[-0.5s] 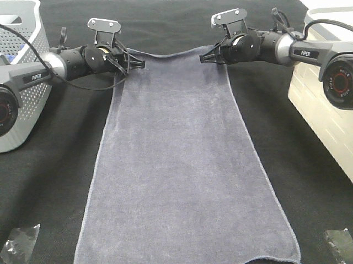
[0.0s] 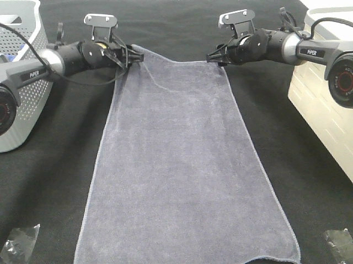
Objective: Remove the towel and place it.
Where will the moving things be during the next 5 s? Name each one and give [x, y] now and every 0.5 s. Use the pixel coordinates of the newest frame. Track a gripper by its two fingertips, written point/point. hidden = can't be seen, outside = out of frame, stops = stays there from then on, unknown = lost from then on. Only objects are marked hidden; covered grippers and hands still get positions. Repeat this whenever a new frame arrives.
left gripper: [133, 50]/[133, 50] [131, 51]/[131, 51] [126, 54]/[125, 52] [122, 51]/[119, 47] [121, 46]/[116, 42] [120, 42]/[115, 38] outside outside outside outside outside
right gripper: [217, 62]/[217, 62] [215, 65]/[216, 66] [213, 67]/[217, 68] [212, 67]/[224, 67] [211, 67]/[230, 67] [211, 68]/[233, 67] outside outside outside outside outside

